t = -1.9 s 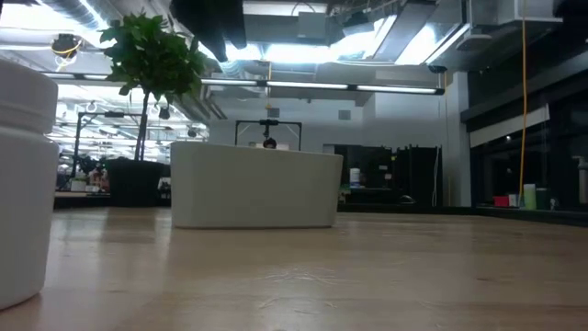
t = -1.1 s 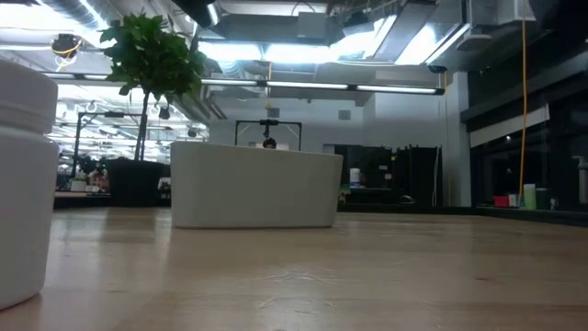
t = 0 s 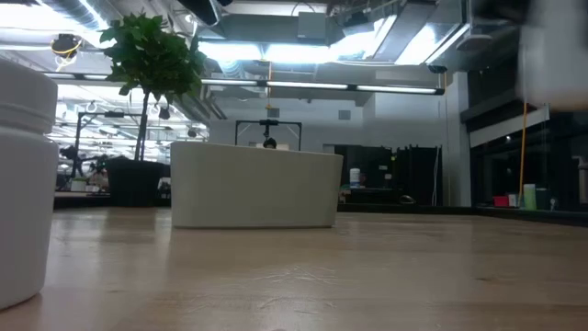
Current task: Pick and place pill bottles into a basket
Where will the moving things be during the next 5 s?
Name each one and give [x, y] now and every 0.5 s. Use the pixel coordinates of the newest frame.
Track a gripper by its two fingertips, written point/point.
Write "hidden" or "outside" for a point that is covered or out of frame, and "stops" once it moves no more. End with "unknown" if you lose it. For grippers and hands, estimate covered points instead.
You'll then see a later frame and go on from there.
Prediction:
white pill bottle: [560, 48] [444, 76] [328, 104] [282, 124] [282, 139] [283, 151] hidden hidden hidden hidden hidden
robot's left gripper: [213, 23]/[226, 4] [187, 3]/outside outside outside outside outside outside outside outside outside outside
robot's right gripper: outside/[553, 71] [335, 10]/[328, 23] [296, 101]/[288, 108] [283, 131]/[274, 135] [277, 139]/[269, 142] [283, 165]/[274, 167] [291, 192]/[281, 192] [291, 181]/[277, 186] [280, 44]/[270, 72] outside outside

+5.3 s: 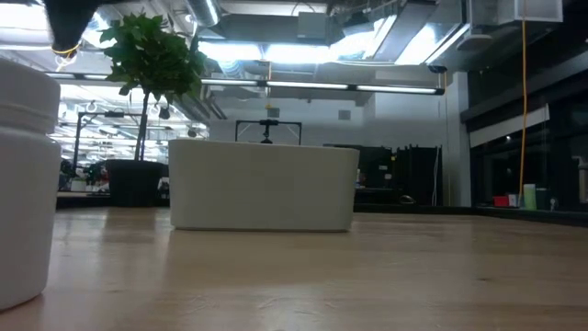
white pill bottle: [17, 184] [17, 184] [17, 184] [17, 184] [19, 183] [29, 180] [164, 143] [258, 104] [257, 86] [208, 82] [224, 78]
robot's left gripper: [61, 43]/outside outside [78, 128]/outside [78, 203]/outside outside [21, 210]/outside [176, 151]/[143, 144] [265, 114]/[252, 110] [256, 108]/[247, 105] [216, 101]/[203, 96] [221, 80]/[216, 72]

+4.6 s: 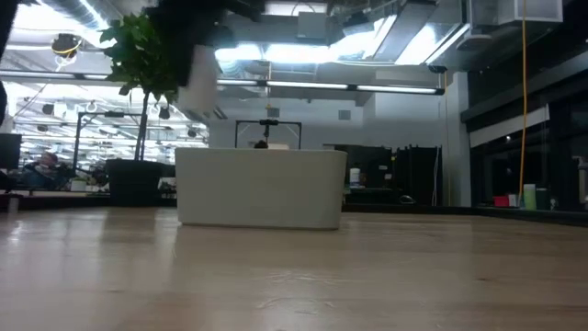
white pill bottle: [198, 81] [231, 77] [244, 103] [244, 131] hidden hidden hidden hidden hidden hidden hidden
robot's left gripper: [198, 93]/[186, 87] [229, 84]/[224, 76] [242, 116]/[232, 111] [240, 143]/[231, 139] [235, 165]/[225, 161] [226, 181]/[216, 177] [223, 199]/[210, 196] [251, 163]/[239, 150] [269, 46]/[259, 16] outside outside

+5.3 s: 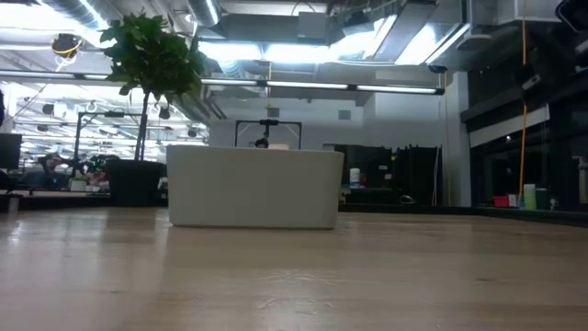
robot's left gripper: outside outside outside outside outside outside [155, 69]/[133, 32] [158, 86]/[136, 57] stops
robot's right gripper: outside/[529, 22] outside/[541, 27] outside/[528, 36] [457, 74]/[449, 90] [452, 79]/[447, 94] [452, 79]/[447, 94] [452, 79]/[447, 94] [452, 79]/[447, 94] [451, 87]/[446, 101] [453, 115]/[445, 127] [461, 61]/[450, 79]

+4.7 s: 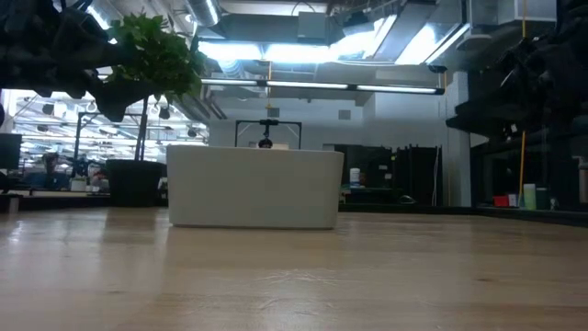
robot's right gripper: [453, 110]/[445, 122] [462, 59]/[451, 77] [496, 54]/[468, 76] [482, 66]/[461, 85] stops

